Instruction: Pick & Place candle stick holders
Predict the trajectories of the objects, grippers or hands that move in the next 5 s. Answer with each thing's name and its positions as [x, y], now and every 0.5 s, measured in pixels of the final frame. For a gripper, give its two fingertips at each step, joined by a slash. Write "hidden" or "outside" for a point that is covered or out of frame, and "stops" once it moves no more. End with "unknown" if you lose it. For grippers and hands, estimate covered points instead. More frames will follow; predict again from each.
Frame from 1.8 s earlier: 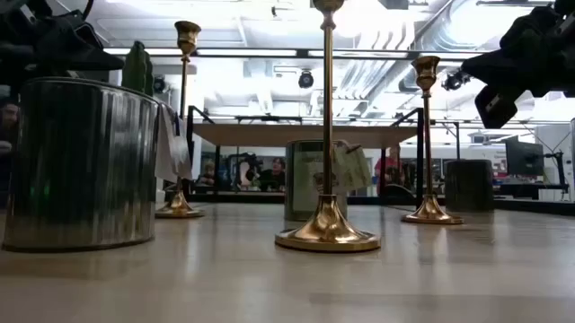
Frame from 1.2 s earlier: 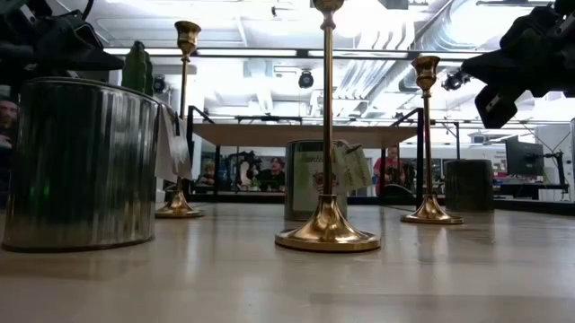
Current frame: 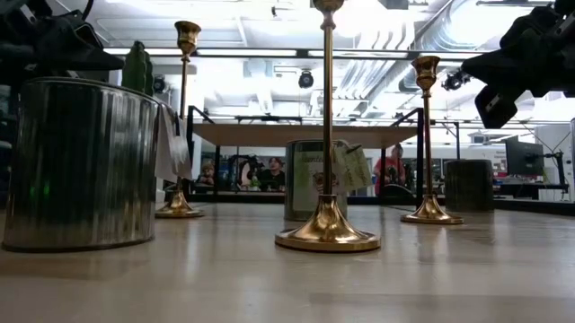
robot's right gripper: [463, 67]/[463, 68] [463, 67]/[463, 68] [463, 67]/[463, 68] [464, 67]/[463, 68] [463, 67]/[463, 68] [463, 67]/[463, 68] [463, 67]/[463, 68] [464, 67]/[464, 67] [459, 78]/[459, 79] [459, 91]/[459, 92] [469, 118]/[469, 118]

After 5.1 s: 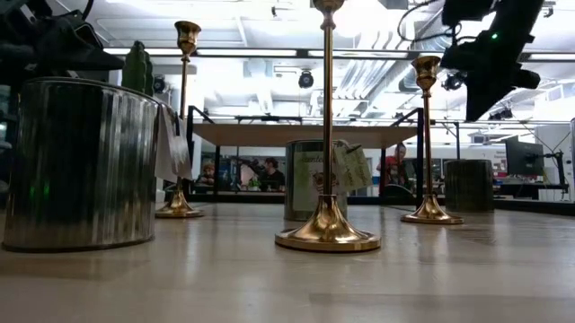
small metal can: [469, 186] [469, 186] [469, 186] [469, 186] [469, 186] [470, 183] [476, 172] [483, 161] [463, 117] [417, 81] [381, 90]
robot's right gripper: [469, 122]/[470, 122] [461, 136]/[495, 138] [442, 157]/[486, 160] [441, 169]/[485, 171] [442, 178]/[487, 179] [444, 182]/[488, 181] [449, 182]/[489, 181] [461, 167]/[500, 166] [444, 110]/[480, 114] [400, 62]/[428, 73] [361, 80]/[387, 89]

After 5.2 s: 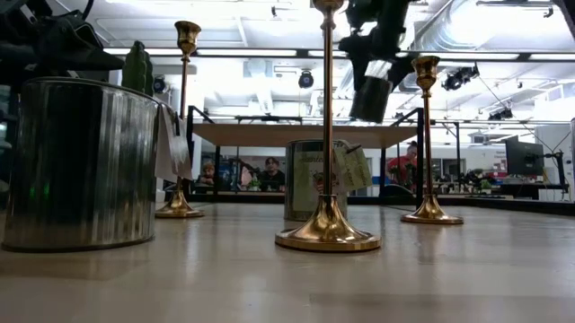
small metal can: [371, 100] [376, 109] [374, 113] stops
robot's right gripper: [358, 92]/[383, 100] [362, 104]/[388, 108] [360, 110]/[386, 114] [360, 110]/[386, 114] [357, 109]/[386, 114] [365, 93]/[394, 99] [387, 62]/[411, 71] [422, 59]/[435, 72] [492, 52]/[496, 78] outside/[573, 89] outside

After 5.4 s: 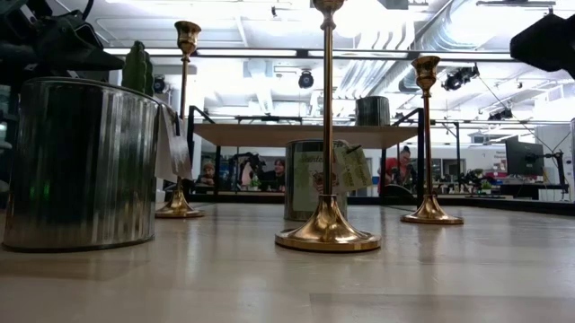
metal can with paper tag: hidden [573, 178] [573, 178] [573, 177] [573, 170] [573, 145] [572, 108] [553, 80] [499, 56] [445, 69] [392, 82]
robot's right gripper: outside outside outside outside outside outside outside [565, 59]/[573, 95] [470, 30]/[484, 63] [387, 38]/[415, 61] [357, 73]/[389, 86]

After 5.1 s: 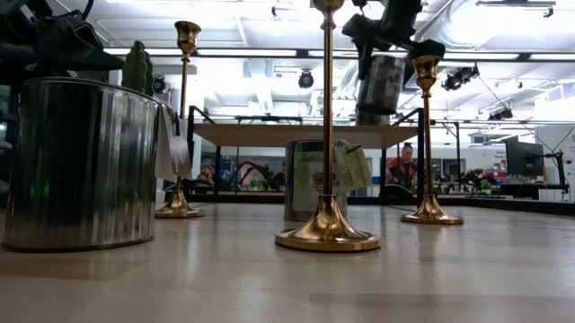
metal can with paper tag: [381, 84] [384, 94] [385, 100] [387, 103] [387, 106] [386, 107] [385, 107] [385, 107] [383, 107] stops
robot's right gripper: [361, 80]/[394, 91] [367, 91]/[401, 99] [369, 99]/[403, 104] [368, 104]/[403, 109] [367, 104]/[401, 109] [364, 103]/[401, 109] [369, 93]/[405, 100] [368, 93]/[404, 100] [366, 92]/[402, 99] [361, 90]/[396, 97] [359, 88]/[393, 94]

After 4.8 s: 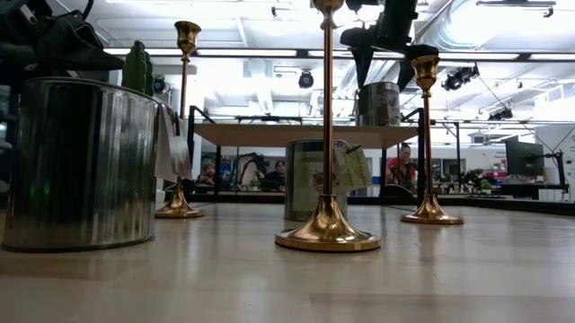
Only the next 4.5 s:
robot's right gripper: [361, 89]/[395, 96] [359, 86]/[393, 92] [372, 57]/[405, 67] [429, 44]/[450, 65] [461, 61]/[456, 92] [448, 111]/[435, 132] [419, 136]/[413, 153] [414, 143]/[410, 159] [409, 145]/[408, 155] [407, 145]/[407, 151]

